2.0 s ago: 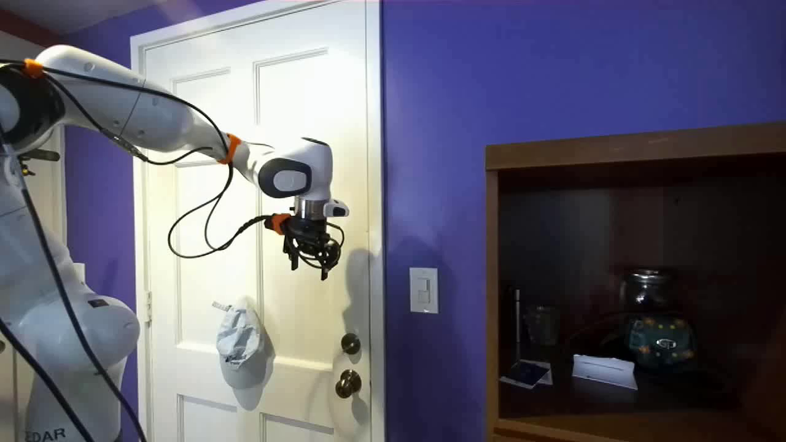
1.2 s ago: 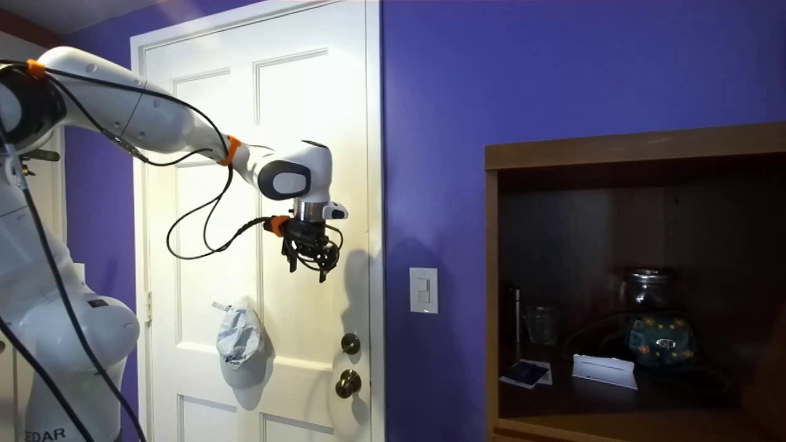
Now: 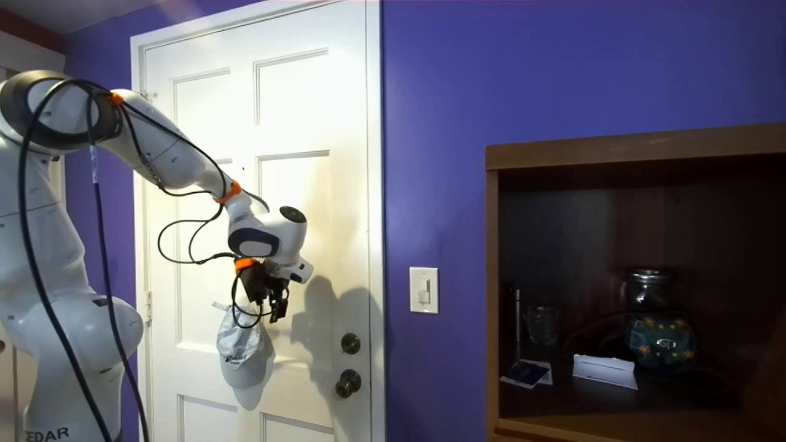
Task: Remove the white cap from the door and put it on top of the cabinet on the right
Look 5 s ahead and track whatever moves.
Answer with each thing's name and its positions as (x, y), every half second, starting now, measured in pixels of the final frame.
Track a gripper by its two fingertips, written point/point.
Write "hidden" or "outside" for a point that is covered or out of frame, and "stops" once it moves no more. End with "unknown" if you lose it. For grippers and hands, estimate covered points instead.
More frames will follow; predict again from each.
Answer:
gripper: (273, 321)/(263, 300) (256, 334)/(253, 310) (252, 340)/(253, 315) (252, 342)/(252, 315) (251, 339)/(252, 313) (250, 340)/(254, 315) (251, 334)/(253, 322) (250, 335)/(252, 318) (244, 333)/(249, 309) (244, 327)/(246, 316) (246, 317)/(246, 316)

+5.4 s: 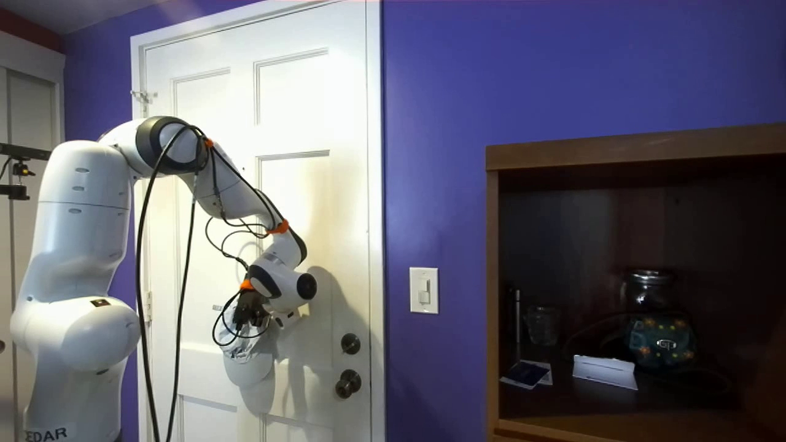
white baseball cap: (243, 338) (245, 335) (247, 330) (248, 323) (251, 317) (260, 312) (271, 306) (273, 304) (284, 291) (321, 265) (358, 237)
gripper: (247, 313)/(247, 311) (244, 303)/(244, 302) (240, 295)/(241, 294) (238, 284)/(238, 283) (240, 280)/(240, 279) (249, 276)/(248, 274) (268, 275)/(267, 274) (270, 273)/(270, 272) (276, 269)/(276, 268) (310, 238)/(310, 237) (344, 194)/(343, 194)

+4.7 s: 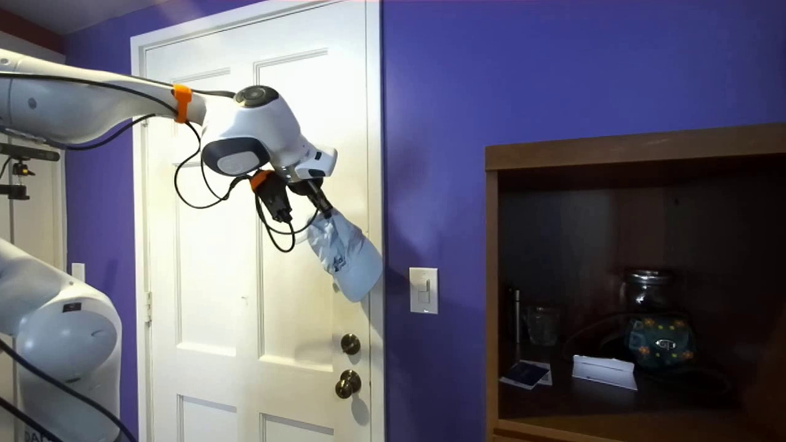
white baseball cap: (344, 252) (366, 232) (382, 220) (392, 208) (415, 179) (438, 144) (466, 123) (492, 113) (506, 116) (512, 119) (518, 120)
gripper: (327, 218)/(326, 217) (357, 184)/(356, 183) (367, 181)/(366, 180) (379, 167)/(378, 166) (408, 138)/(408, 136) (433, 98)/(433, 97) (459, 62)/(459, 60) (491, 57)/(491, 55) (524, 79)/(524, 77) (526, 77)/(526, 75) (538, 83)/(538, 81)

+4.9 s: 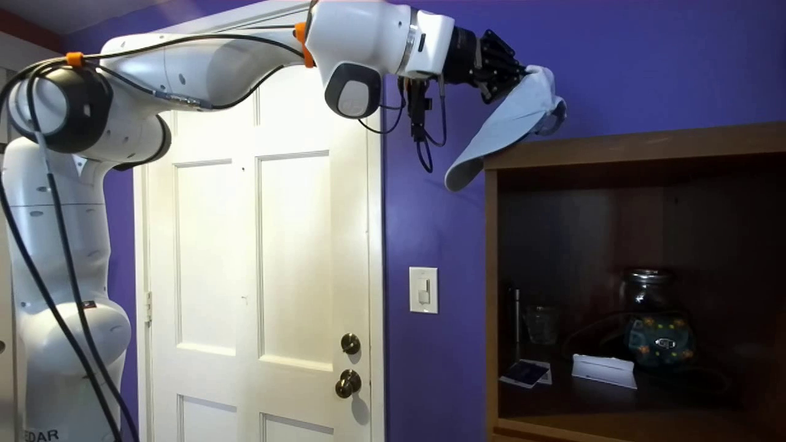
white baseball cap: (515, 120) (527, 119) (549, 118) (561, 117) stops
gripper: (535, 80)/(534, 78) (547, 86)/(547, 84) (588, 92)/(588, 87) (598, 98)/(598, 68) (589, 94)/(593, 51) (565, 91)/(572, 53) (528, 81)/(539, 54) (485, 94)/(502, 80) (448, 110)/(465, 104) (418, 114)/(431, 113) (393, 125)/(404, 125)

